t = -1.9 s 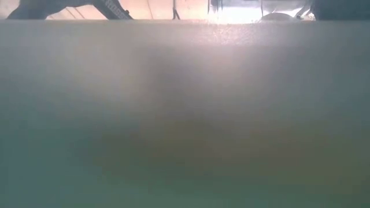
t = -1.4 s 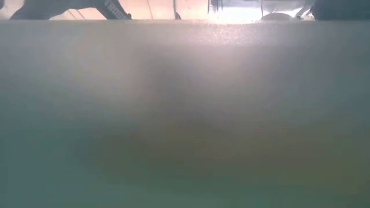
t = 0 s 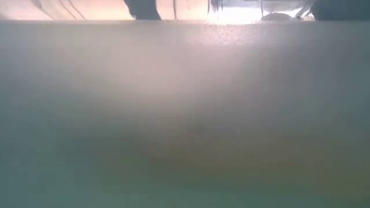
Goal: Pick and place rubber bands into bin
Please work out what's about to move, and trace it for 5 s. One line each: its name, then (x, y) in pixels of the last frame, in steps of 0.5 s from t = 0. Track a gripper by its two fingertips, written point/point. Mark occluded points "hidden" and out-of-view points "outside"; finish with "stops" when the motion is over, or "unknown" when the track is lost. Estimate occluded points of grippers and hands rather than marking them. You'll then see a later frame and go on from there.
blue rubber band: hidden (168, 12) (177, 43) (201, 98) (237, 102) (249, 101) (237, 107) (195, 128) stops
left gripper: (145, 26)/(153, 25) outside outside (146, 52)/(156, 49) (146, 99)/(160, 96) (142, 103)/(168, 99) (134, 87)/(175, 82) (124, 29)/(159, 28) outside outside (70, 21)/(86, 14)
right gripper: (315, 38)/(335, 43) (315, 38)/(335, 43) (314, 38)/(335, 43) (313, 38)/(334, 43) (313, 38)/(334, 43) (313, 38)/(334, 43) (313, 38)/(334, 43) (306, 38)/(328, 44) (274, 42)/(304, 48) (263, 57)/(297, 63) (260, 76)/(294, 81)

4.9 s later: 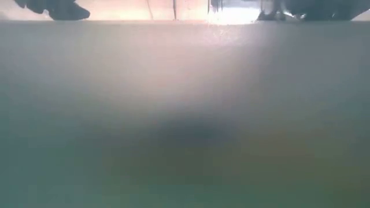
blue rubber band: (195, 128) (195, 128) (195, 128) (195, 128) (195, 128) (195, 128) (195, 128) (195, 128) (195, 128) (194, 129) (186, 132)
dark green rubber band: hidden hidden hidden hidden hidden (229, 9) (212, 34) (176, 82) (146, 122) (140, 129) (145, 127)
left gripper: (72, 20)/(88, 14) (61, 26)/(74, 16) (61, 26)/(74, 16) (61, 26)/(74, 16) (61, 26)/(74, 16) (61, 26)/(74, 16) (61, 26)/(74, 16) (61, 26)/(74, 16) (61, 26)/(74, 16) (62, 28)/(76, 19) (68, 40)/(86, 33)
right gripper: (260, 72)/(295, 78) (260, 90)/(292, 95) (272, 95)/(282, 98) (266, 75)/(277, 78) (253, 42)/(262, 44) (231, 12)/(241, 14) (219, 31)/(230, 34) (210, 68)/(221, 74) (200, 98)/(216, 107) (191, 86)/(223, 101) (194, 37)/(226, 52)

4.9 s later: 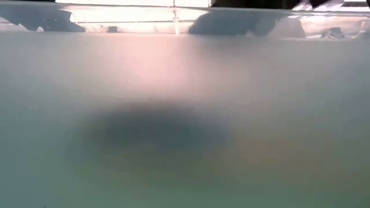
left gripper: (69, 38)/(86, 30) (65, 51)/(88, 43) (60, 64)/(91, 56) (61, 73)/(95, 64) (69, 75)/(101, 66) (78, 77)/(107, 69) (82, 78)/(110, 69) (84, 78)/(110, 69) (87, 78)/(109, 70) (92, 78)/(107, 72) (98, 78)/(107, 74)
right gripper: (190, 38)/(223, 52) (211, 37)/(238, 50) (233, 36)/(254, 48) (246, 36)/(263, 46) stops

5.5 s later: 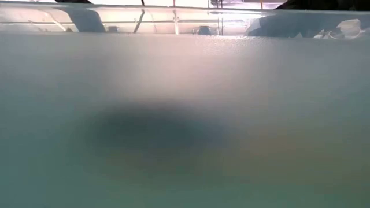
left gripper: (104, 75)/(113, 72) (111, 49)/(120, 47) (122, 27)/(130, 25) (133, 49)/(142, 47) (149, 90)/(162, 87) (140, 64)/(162, 62) (130, 36)/(155, 34) (114, 10)/(121, 9) (86, 33)/(97, 29) (85, 37)/(98, 30) (84, 40)/(98, 32)
right gripper: (246, 36)/(263, 46) (247, 36)/(265, 46) (252, 37)/(270, 47) (266, 39)/(286, 49) (267, 39)/(287, 49) (265, 39)/(285, 49) (259, 36)/(279, 48) (241, 32)/(263, 46) (232, 47)/(260, 55) (220, 65)/(246, 72) (208, 84)/(231, 90)

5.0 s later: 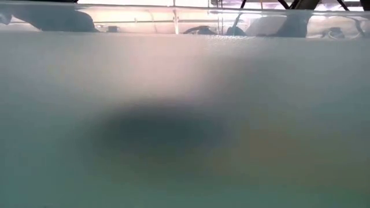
blue rubber band: (186, 132) (186, 132) (186, 132) (186, 132) (186, 132) (186, 132) (188, 132) (198, 131) stops
dark green rubber band: (145, 127) (145, 127) (145, 127) (145, 127) (145, 127) (145, 127) (148, 127) (162, 125) stops
light green rubber band: hidden hidden hidden hidden (236, 8) (254, 29) hidden hidden hidden hidden hidden
left gripper: (84, 40)/(98, 32) (84, 40)/(98, 32) (84, 40)/(98, 32) (84, 40)/(98, 32) (85, 40)/(100, 32) (85, 40)/(100, 32) (86, 42)/(100, 34) (96, 49)/(109, 40) (99, 50)/(113, 41) (105, 52)/(120, 43) (116, 62)/(136, 55)
right gripper: (208, 84)/(231, 90) (211, 85)/(226, 89) (214, 81)/(224, 84) (221, 57)/(231, 60) (242, 15)/(252, 17) (257, 42)/(267, 45) (265, 83)/(280, 87) (256, 73)/(287, 80) (243, 34)/(269, 48) (260, 32)/(280, 46) (273, 45)/(295, 54)

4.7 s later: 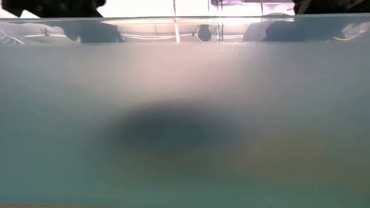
red rubber band: hidden hidden hidden hidden hidden hidden hidden (151, 22) (161, 9) hidden hidden
left gripper: (107, 52)/(123, 44) (121, 69)/(146, 63) (130, 90)/(162, 84) (140, 94)/(162, 90) (147, 95)/(159, 92) (146, 88)/(155, 86) (150, 55)/(159, 51) (152, 27)/(161, 23) (144, 49)/(153, 46) (138, 81)/(152, 77) (129, 73)/(156, 68)
right gripper: (263, 40)/(286, 51) (280, 48)/(301, 57) (286, 46)/(306, 55) (286, 46)/(306, 55) (286, 46)/(306, 55) (286, 46)/(306, 55) (285, 46)/(305, 55) (283, 46)/(304, 55) (284, 46)/(305, 55) (287, 46)/(308, 55) (289, 46)/(309, 55)

